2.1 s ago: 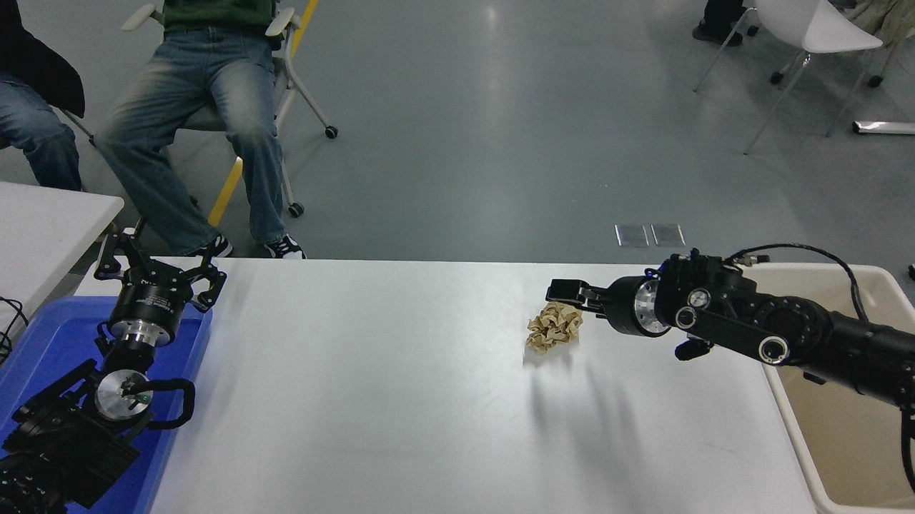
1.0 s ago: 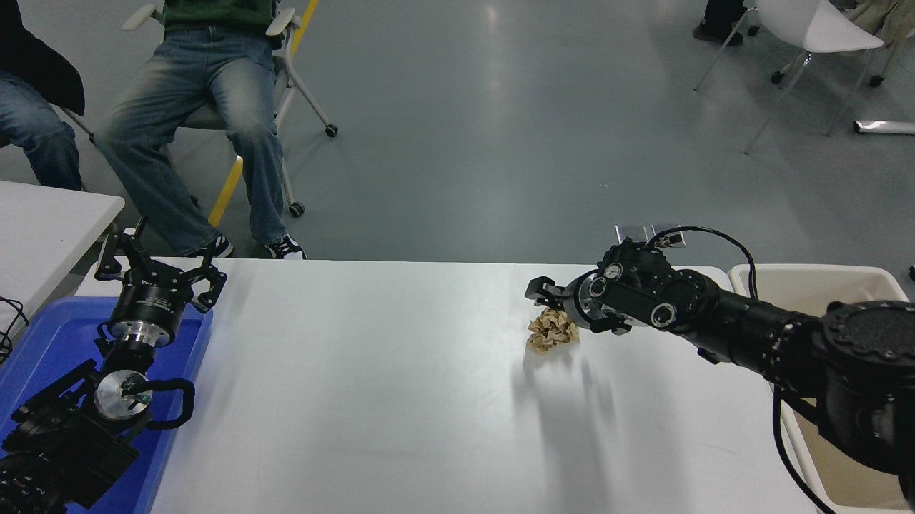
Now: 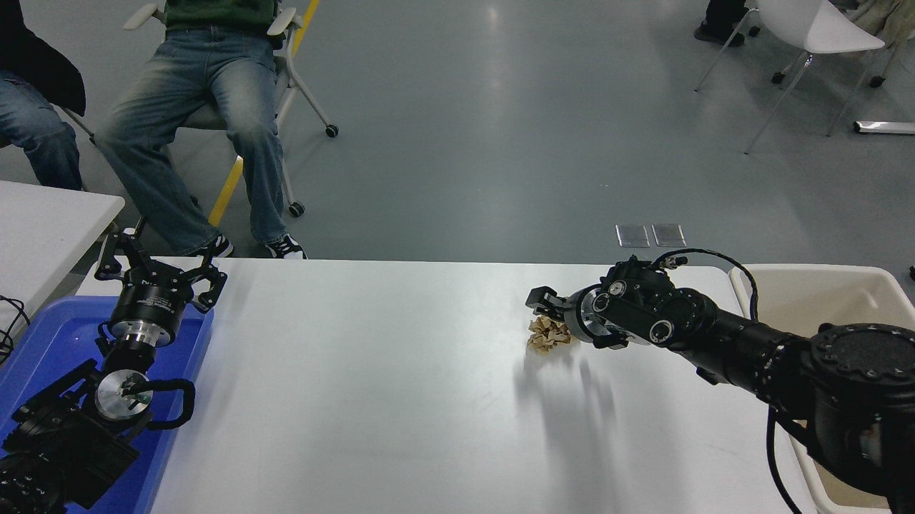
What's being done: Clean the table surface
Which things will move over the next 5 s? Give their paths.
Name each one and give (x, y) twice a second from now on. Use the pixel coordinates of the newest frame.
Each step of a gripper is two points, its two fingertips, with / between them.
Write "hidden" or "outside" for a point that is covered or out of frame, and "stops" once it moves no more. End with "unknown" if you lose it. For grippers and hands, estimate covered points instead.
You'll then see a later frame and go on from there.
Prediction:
crumpled brown paper ball: (553, 327) (553, 324) (545, 310) (499, 301) (499, 294) (557, 279) (648, 257) (773, 253) (861, 287) (885, 325) (871, 353)
robot's right gripper: (534, 308)/(580, 332) (538, 318)/(565, 331) (540, 311)/(540, 311) (509, 300)/(509, 300) (479, 300)/(479, 300) (548, 285)/(548, 285) (641, 257)/(641, 257) (772, 254)/(772, 254) (873, 281)/(873, 281) (899, 335)/(899, 335) (879, 359)/(879, 359)

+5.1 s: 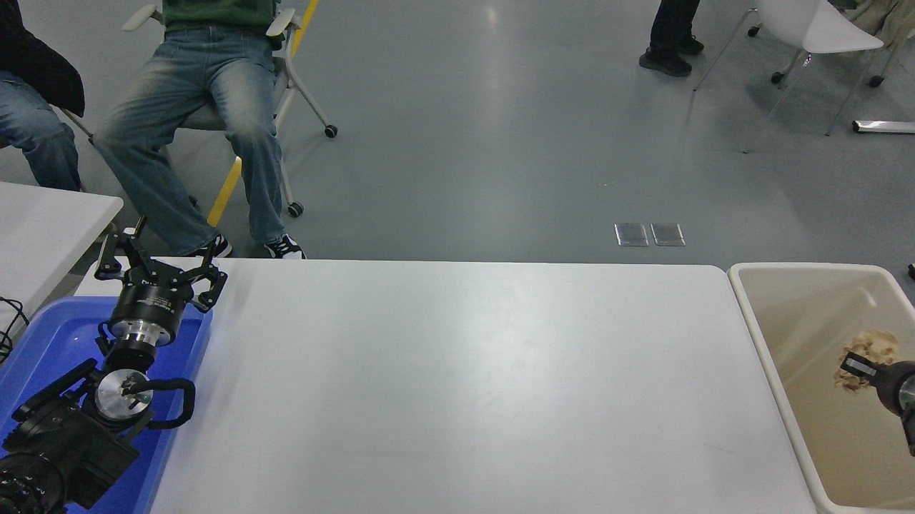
robot's right gripper: (866, 365)/(866, 365) (848, 378)/(848, 378) (851, 376)/(851, 376) (828, 360)/(890, 378) (832, 354)/(897, 374) (840, 335)/(904, 356) (829, 308)/(876, 346) (818, 273)/(816, 324) (778, 233)/(744, 281) (750, 215)/(703, 257) (701, 216)/(661, 255)

